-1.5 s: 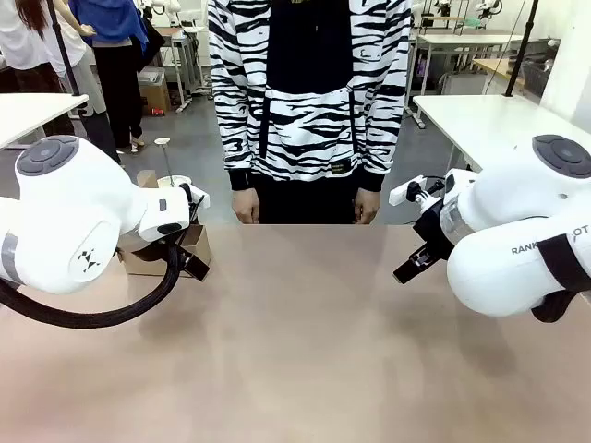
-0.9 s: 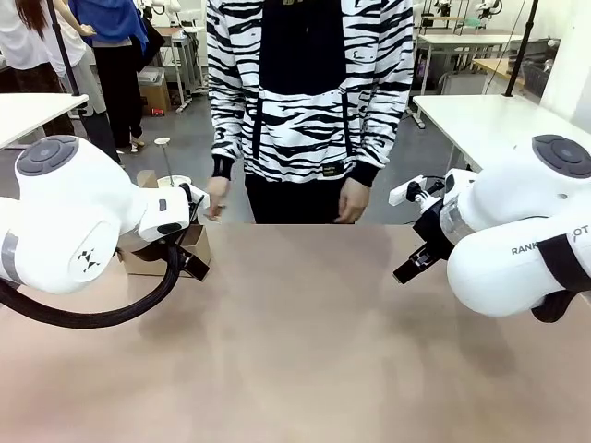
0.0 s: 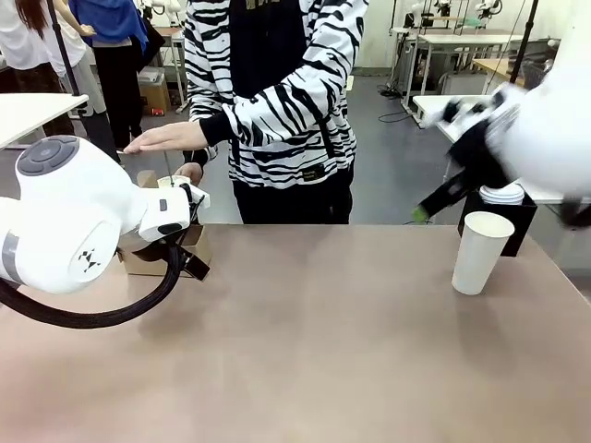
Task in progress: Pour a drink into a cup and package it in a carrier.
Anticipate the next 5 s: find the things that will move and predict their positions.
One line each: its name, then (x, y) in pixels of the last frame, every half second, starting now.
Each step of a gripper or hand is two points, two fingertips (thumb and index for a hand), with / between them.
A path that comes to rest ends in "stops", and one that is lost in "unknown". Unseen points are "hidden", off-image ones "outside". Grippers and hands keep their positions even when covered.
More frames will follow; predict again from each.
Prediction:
white paper cup: (481, 253) (481, 253) (481, 253) (481, 253) (481, 253) (481, 253) (481, 253) (478, 251) (474, 251) (459, 238) (438, 216)
glass French press: (178, 209) (178, 209) (178, 209) (178, 209) (178, 209) (178, 209) (178, 209) (196, 203) (223, 174) (241, 156) (252, 150)
hand on the left: (179, 175)/(186, 187) (179, 175)/(186, 187) (178, 174)/(186, 187) (178, 174)/(186, 187) (179, 175)/(186, 188) (179, 175)/(186, 188) (179, 175)/(186, 188) (193, 166)/(193, 179) (211, 139)/(211, 153) (226, 123)/(226, 138) (238, 116)/(238, 133)
hand on the right: (148, 150)/(124, 151) (149, 156)/(126, 159) (150, 163)/(128, 168) (153, 170)/(132, 174) (158, 176)/(137, 178) (163, 183)/(143, 183) (163, 183)/(144, 184) (178, 172)/(159, 176) (211, 137)/(191, 141) (233, 116)/(214, 120) (246, 109)/(228, 112)
robot's right gripper: (440, 205)/(409, 223) (564, 162)/(558, 183) (570, 187)/(571, 208) (571, 198)/(574, 218) (528, 236)/(534, 259) (514, 235)/(518, 257) (494, 239)/(499, 260) (480, 240)/(485, 260) (463, 241)/(470, 261) (452, 242)/(460, 259) (452, 239)/(458, 255)

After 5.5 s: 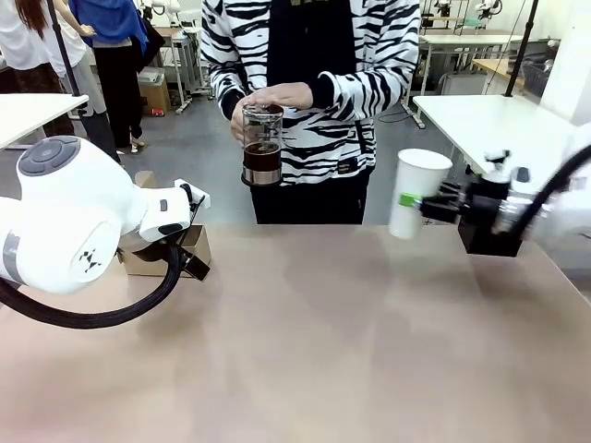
white paper cup: (417, 194) (384, 194) (364, 198) stops
glass French press: (262, 144) (284, 141) (302, 140) (318, 143) (330, 150) (330, 154) (330, 154) (331, 152) (333, 151) (331, 156) (327, 157)
hand on the left: (249, 110)/(249, 128) (270, 107)/(270, 124) (288, 106)/(288, 122) (307, 110)/(304, 123) (328, 118)/(323, 130) (340, 119)/(331, 131) (348, 119)/(336, 130) (351, 118)/(339, 129) (351, 119)/(340, 129) (331, 124)/(324, 135) (307, 134)/(307, 146)
hand on the right: (260, 102)/(242, 103) (290, 97)/(275, 96) (310, 94)/(302, 92) (317, 89)/(326, 99) (335, 97)/(351, 116) (342, 100)/(359, 126) (344, 102)/(364, 131) (346, 102)/(365, 132) (345, 101)/(365, 130) (333, 97)/(354, 125) (307, 93)/(321, 117)
robot's right gripper: (405, 188)/(400, 199) (363, 175)/(353, 182) (358, 193)/(346, 200) stops

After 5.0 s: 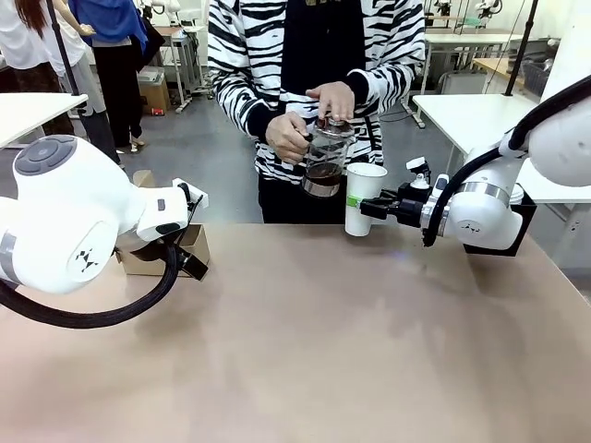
white plastic lid: (501, 189) (501, 189) (501, 189) (501, 189) (501, 189) (501, 189) hidden (474, 131) (368, 164) (367, 170) (367, 170)
glass French press: (327, 157) (248, 174) (204, 196) (178, 209) stops
hand on the left: (307, 134)/(307, 146) (236, 143)/(234, 158) (206, 162)/(207, 174) (191, 179)/(194, 192) (232, 209)/(226, 222) (290, 219)/(284, 227) (321, 214)/(320, 224) (336, 212)/(342, 228) (345, 220)/(353, 237) (345, 220)/(349, 235) (335, 220)/(341, 235)
hand on the right: (307, 93)/(321, 117) (245, 104)/(239, 132) (207, 137)/(195, 156) (228, 165)/(222, 179) (372, 182)/(378, 199) (464, 155)/(482, 180) (490, 172)/(513, 188) (457, 135)/(486, 137) (354, 166)/(369, 180) (351, 167)/(369, 179) (371, 136)/(384, 155)

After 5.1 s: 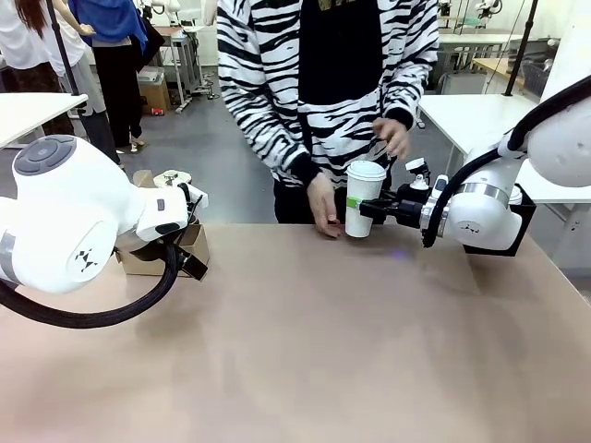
white paper cup: (365, 199) (365, 199) (365, 199) (382, 174) (427, 114) (455, 91) stops
white plastic lid: (367, 170) (367, 170) (367, 170) (386, 141) (437, 70) (471, 37) stops
glass French press: (178, 209) (178, 209) (178, 209) (183, 208) (210, 206) (316, 185) hidden hidden hidden (488, 86) (504, 89)
hand on the left: (333, 220)/(339, 235) (289, 220)/(282, 228) (236, 200)/(233, 212) (191, 173)/(195, 187) (218, 177)/(222, 186) (306, 159)/(306, 170) (377, 130)/(374, 142) (424, 88)/(423, 99) (447, 75)/(446, 86) outside outside
hand on the right: (375, 129)/(387, 150) (395, 176)/(402, 188) (390, 196)/(392, 208) (389, 209)/(385, 222) (381, 205)/(376, 214) outside outside outside outside outside outside
robot's left gripper: (203, 276)/(172, 256) (203, 276)/(172, 256) (203, 276)/(172, 256) (203, 276)/(172, 256) (203, 276)/(172, 256) (203, 276)/(172, 256) (203, 276)/(172, 256) (203, 276)/(172, 256) (186, 235)/(150, 217) (165, 170)/(123, 160) (169, 182)/(127, 177)
robot's right gripper: (358, 195)/(347, 201) (358, 195)/(347, 201) (358, 195)/(347, 201) (366, 179)/(355, 185) (417, 111)/(408, 114) (444, 81)/(440, 79) (441, 90)/(437, 89) stops

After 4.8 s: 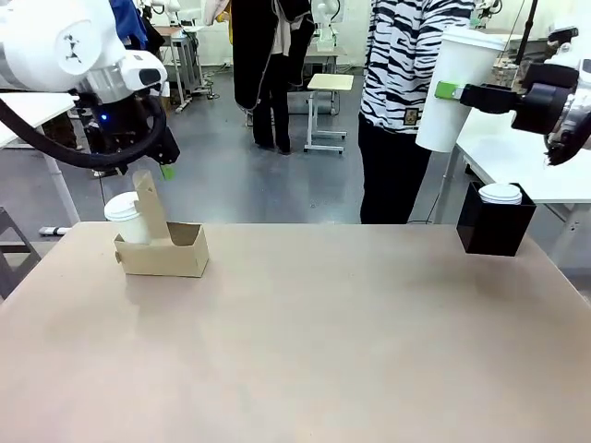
glass French press: (501, 87) (507, 92) (514, 102) stops
brown cardboard cup carrier: (162, 241) (162, 241) (162, 241) (162, 241) (162, 241) (163, 231) (209, 213) (265, 254) (300, 282) (305, 290) (308, 295)
white lidded paper cup: (134, 228) (134, 228) (134, 228) (132, 228) (132, 228) (133, 217) (175, 195) (234, 236) (272, 264) (279, 274) (282, 281)
hand on the left: outside outside outside outside outside (392, 132)/(385, 144) (333, 150)/(329, 157) outside outside outside outside
hand on the right: outside outside outside outside outside outside (407, 137)/(404, 144) (402, 144)/(399, 151) (406, 154)/(403, 163) (423, 172)/(419, 181) (423, 186)/(419, 196)
robot's left gripper: (169, 175)/(128, 169) (162, 187)/(127, 184) (149, 187)/(142, 186) (150, 190)/(145, 190) (149, 191)/(148, 191) (151, 178)/(150, 178) (193, 147)/(192, 147) (264, 182)/(263, 182) (307, 229)/(306, 229) (315, 240)/(314, 240) (314, 238)/(313, 238)

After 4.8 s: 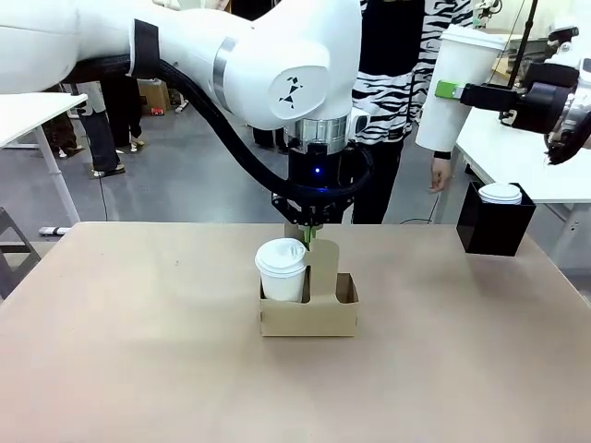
white paper cup: (456, 92) (453, 94) (444, 101) (413, 131) (381, 161) (354, 191) (344, 217) (335, 243) (336, 256) (336, 270) (334, 279)
white plastic lid: (474, 38) (470, 40) (459, 49) (424, 80) (389, 112) (359, 144) (348, 174) (338, 204) (338, 219) (337, 235) (335, 248)
hand on the left: outside outside (258, 220)/(253, 228) (266, 219)/(260, 228) (274, 219)/(268, 227) (280, 219)/(273, 227) (275, 219)/(268, 228) (271, 220)/(263, 228) stops
hand on the right: (434, 182)/(429, 192) (407, 192)/(404, 203) (386, 202)/(384, 212) (388, 208)/(387, 217) (389, 214)/(390, 222) (391, 219)/(392, 226) outside outside outside outside (382, 212)/(385, 222)
robot's left gripper: (314, 239)/(313, 239) (333, 236)/(296, 236) (340, 209)/(289, 211) (265, 180)/(219, 183) (219, 198)/(180, 196) (201, 204)/(170, 199) (158, 234)/(149, 216) (164, 228)/(152, 212) stops
robot's right gripper: (441, 89)/(437, 87) (441, 89)/(437, 87) (419, 99)/(418, 99) (350, 138)/(360, 142) (341, 167)/(355, 177) (327, 185)/(346, 197) (312, 214)/(334, 231) (312, 237)/(335, 253) (313, 245)/(338, 260) (315, 269)/(341, 283) (313, 277)/(340, 294)

